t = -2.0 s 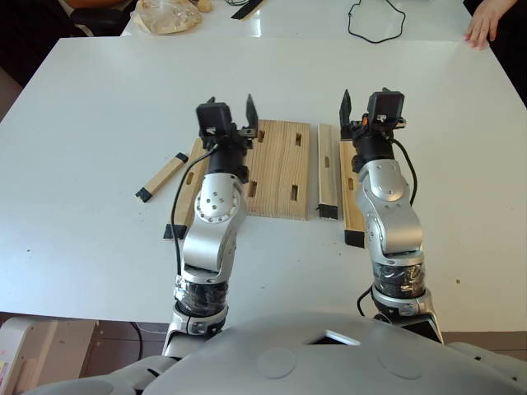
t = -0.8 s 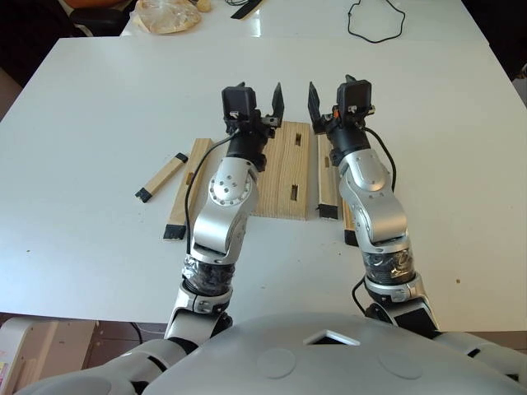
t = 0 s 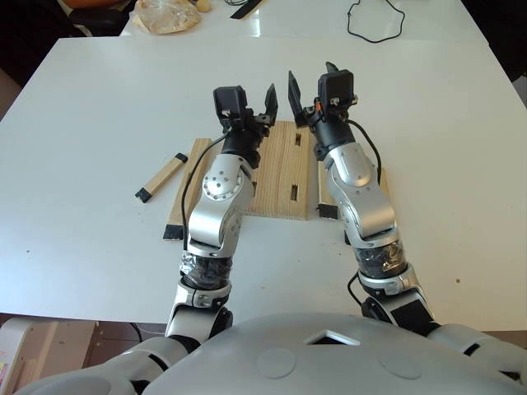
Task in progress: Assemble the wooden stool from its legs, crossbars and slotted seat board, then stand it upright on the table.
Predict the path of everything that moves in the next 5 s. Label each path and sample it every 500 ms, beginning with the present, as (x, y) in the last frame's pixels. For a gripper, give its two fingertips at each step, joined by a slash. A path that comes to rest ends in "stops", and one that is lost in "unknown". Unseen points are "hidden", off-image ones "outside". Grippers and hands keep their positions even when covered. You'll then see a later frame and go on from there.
short wooden crossbar with two black ends: (162, 177) (162, 177) (162, 177) (162, 177) (161, 176) (161, 172) (190, 139) (236, 88) (282, 38) (296, 63) (301, 56)
left gripper: (239, 86)/(273, 83) (184, 95)/(214, 100) (132, 155)/(154, 166) (142, 174)/(162, 185) (143, 184)/(155, 193) (144, 184)/(150, 190) (169, 161)/(177, 168) (209, 123)/(217, 134) (248, 86)/(258, 100) (263, 102)/(270, 118) (263, 102)/(270, 118)
right gripper: (290, 70)/(327, 61) (328, 77)/(364, 75) (337, 81)/(371, 81) (334, 84)/(368, 84) (333, 88)/(367, 88) (334, 91)/(367, 91) (331, 70)/(359, 70) (326, 35)/(346, 35) (321, 0)/(333, 0) (305, 0)/(319, 0) (324, 0)/(337, 0)

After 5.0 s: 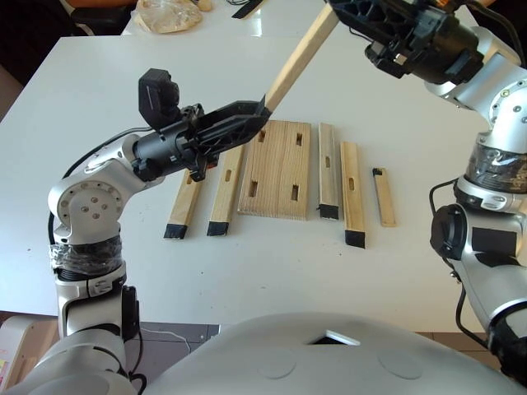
short wooden crossbar with two black ends: (301, 56) (324, 59) (363, 131) (360, 161) (362, 168) (363, 167) (363, 164) stops
left gripper: (263, 102)/(270, 118) (213, 121)/(226, 126) (204, 59)/(222, 50) (240, 51)/(260, 42) (237, 52)/(258, 45) (241, 54)/(262, 47) (243, 55)/(264, 48) (239, 57)/(258, 51) (239, 59)/(258, 53) (241, 58)/(260, 53) (238, 54)/(257, 48)
right gripper: (324, 0)/(337, 0) (319, 27)/(329, 12) (352, 120)/(356, 105) (351, 151)/(352, 137) (353, 158)/(354, 144) (354, 159)/(355, 144) (353, 155)/(357, 138) (346, 139)/(358, 113) (323, 106)/(342, 83) (327, 78)/(349, 60) (320, 118)/(339, 100)

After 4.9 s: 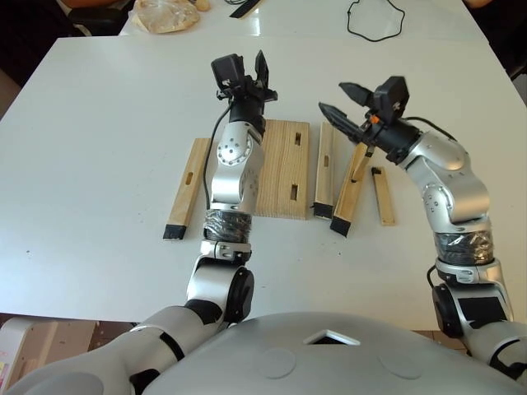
short wooden crossbar with two black ends: (362, 160) (361, 161) (360, 158) (359, 155) (359, 154) (359, 153) (359, 147) hidden (368, 30) (363, 34) (356, 40)
slotted wooden leg with black tip: (351, 188) (350, 186) (351, 182) (352, 179) (352, 179) (351, 177) (347, 151) (343, 50) (304, 42) (272, 71) (265, 78)
pale slotted wooden leg with black tip: (325, 171) (325, 171) (325, 171) (327, 171) (327, 171) (324, 171) (312, 173) stops
left gripper: (242, 55)/(261, 49) (223, 51)/(242, 44) (199, 48)/(218, 37) (192, 53)/(210, 42) (197, 56)/(216, 46) (203, 56)/(222, 46) (209, 49)/(229, 40) (227, 14)/(249, 12) (259, 10)/(275, 12) (282, 26)/(294, 30) (287, 39)/(296, 43)
right gripper: (319, 102)/(338, 84) (327, 184)/(340, 163) (337, 213)/(347, 192) (346, 184)/(365, 167) (342, 193)/(370, 178) (343, 198)/(369, 184) (350, 179)/(371, 167) (352, 104)/(371, 86) (343, 115)/(354, 89) (330, 146)/(337, 116) (325, 151)/(332, 121)

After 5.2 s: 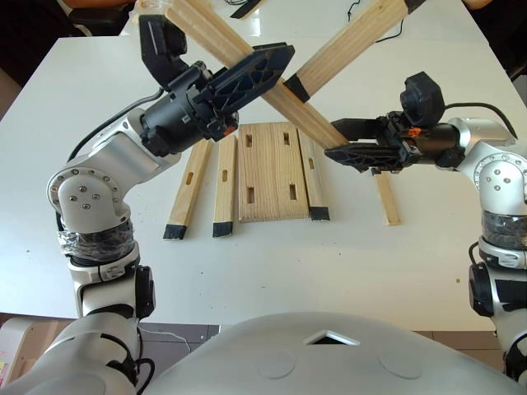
short wooden crossbar with two black ends: (354, 41) (287, 29) (244, 144) (265, 147) (274, 160) (264, 148) (269, 153) (275, 170) (275, 162) (269, 159) (270, 161)
slotted wooden leg with black tip: (263, 79) (217, 63) (188, 146) (202, 146) (215, 154) (207, 145) (212, 149) (221, 160) (222, 160) (216, 156) (217, 158)
slotted wooden seat board: (271, 172) (271, 172) (271, 172) (271, 172) (273, 169) (273, 169) (273, 169) (270, 169) (273, 161) stops
left gripper: (287, 43)/(295, 48) (234, 29)/(245, 33) (208, 128)/(217, 149) (228, 128)/(235, 154) (241, 138)/(245, 164) (231, 128)/(235, 151) (237, 132)/(240, 155) (247, 148)/(249, 174) (246, 156)/(249, 181) (207, 161)/(220, 181) (177, 177)/(202, 188)
right gripper: (324, 152)/(330, 123) (324, 146)/(331, 118) (334, 137)/(349, 116) (335, 139)/(349, 118) (332, 136)/(346, 114) (330, 137)/(343, 116) (329, 138)/(342, 116) (324, 144)/(338, 123) (319, 150)/(334, 130) (333, 149)/(351, 134) (339, 153)/(358, 141)

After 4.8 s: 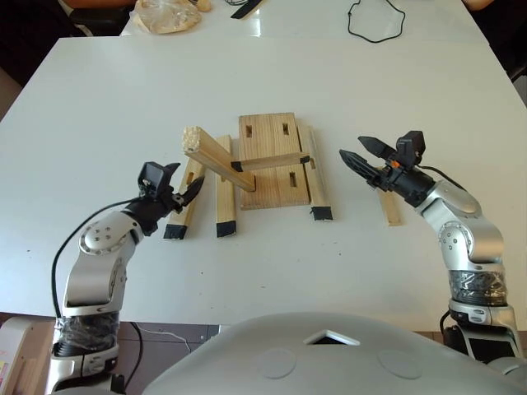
slotted wooden leg with black tip: (188, 188) (186, 188) (170, 183) (126, 4) (176, 23) (226, 43) (276, 62) (287, 29) (387, 48) (319, 133) (347, 139)
left gripper: (180, 163)/(204, 175) (171, 199)/(198, 207) (153, 193)/(177, 197) (107, 0)/(132, 0) (150, 27)/(174, 41) (194, 54)/(217, 81) (237, 81)/(259, 122) (242, 48)/(254, 82) (142, 4)/(168, 14) (156, 33)/(177, 26) (132, 51)/(152, 35)
right gripper: (339, 150)/(358, 137) (338, 158)/(357, 146) (357, 134)/(381, 128) (371, 22)/(403, 18) (343, 15)/(371, 12) (314, 7)/(340, 6) (286, 0)/(309, 0) (317, 0)/(338, 0) (349, 57)/(364, 34) (296, 146)/(300, 122) (324, 153)/(326, 128)

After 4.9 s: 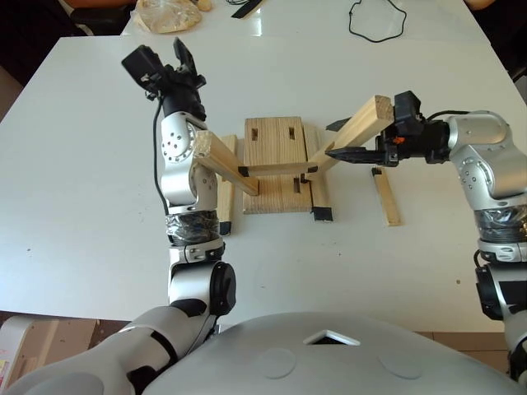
short wooden crossbar with two black ends: (278, 169) (275, 168) (277, 168) (279, 168) (280, 167) (282, 165) (278, 163) (277, 163) (273, 158) (272, 155) (273, 154)
slotted wooden leg with black tip: (225, 162) (221, 163) (224, 161) (227, 160) (229, 159) (229, 159) (224, 159) (223, 160) (221, 153) (220, 151) (221, 147)
slotted wooden leg with black tip: (348, 137) (347, 144) (346, 149) (345, 154) (343, 158) (337, 156) (330, 150) (328, 148) (325, 144) (323, 142) (321, 141)
left gripper: (155, 51)/(176, 37) (40, 51)/(54, 26) (121, 41)/(137, 38) (202, 31)/(220, 50) (270, 37)/(288, 72) (283, 108)/(293, 131) (287, 171)/(290, 178) (292, 137)/(293, 140) (291, 158)/(293, 161) (322, 120)/(324, 123) (306, 150)/(309, 152)
right gripper: (324, 152)/(326, 127) (322, 157)/(324, 133) (321, 164)/(322, 139) (320, 170)/(321, 144) (318, 175)/(318, 149) (314, 173)/(313, 149) (309, 169)/(306, 145) (308, 167)/(305, 143) (304, 162)/(302, 139) stops

